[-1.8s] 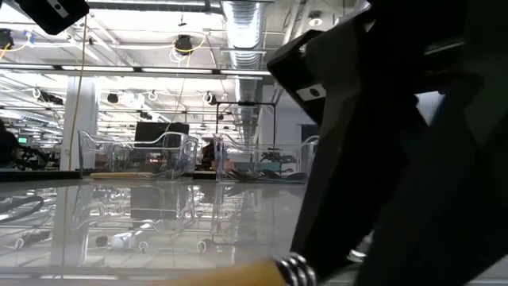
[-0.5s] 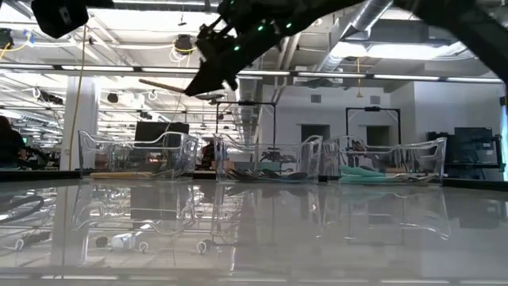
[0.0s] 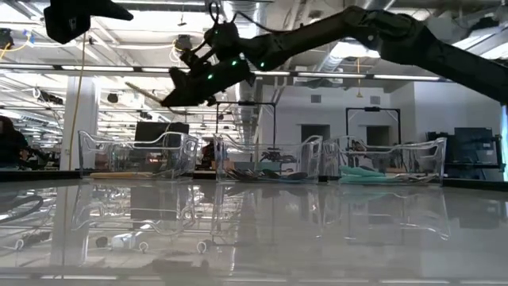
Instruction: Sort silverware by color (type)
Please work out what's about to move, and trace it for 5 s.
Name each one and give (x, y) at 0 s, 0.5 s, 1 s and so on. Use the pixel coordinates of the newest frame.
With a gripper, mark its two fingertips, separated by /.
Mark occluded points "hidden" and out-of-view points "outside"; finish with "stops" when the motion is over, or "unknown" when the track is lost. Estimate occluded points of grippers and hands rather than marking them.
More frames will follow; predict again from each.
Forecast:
yellow-handled utensil: (158, 101) (153, 96) (152, 119) (151, 142) (149, 165) (136, 172) stops
robot's left gripper: (133, 17)/(135, 1) (138, 22)/(140, 6) (138, 19)/(141, 3) (140, 17)/outside (140, 17)/outside (140, 17)/(143, 1) (139, 15)/outside outside outside outside (145, 36)/(140, 22)
robot's right gripper: (165, 104)/(166, 104) (159, 96)/(160, 96) (163, 93)/(164, 93) (159, 104)/(160, 105) (159, 105)/(163, 107) (158, 67)/(166, 72) (240, 42)/(242, 52) outside outside outside (349, 4)/(348, 6)

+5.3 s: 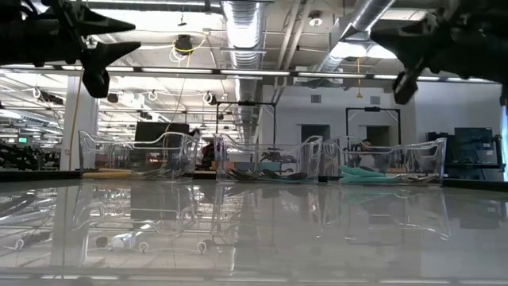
robot's left gripper: (139, 42)/(134, 28) (133, 42)/(130, 35) (128, 60)/(128, 60) (133, 67)/(133, 67) (135, 76)/(135, 76) stops
robot's right gripper: (368, 34)/(367, 35) (376, 46)/(376, 47) (384, 77)/(384, 77) (387, 86)/(386, 87) stops

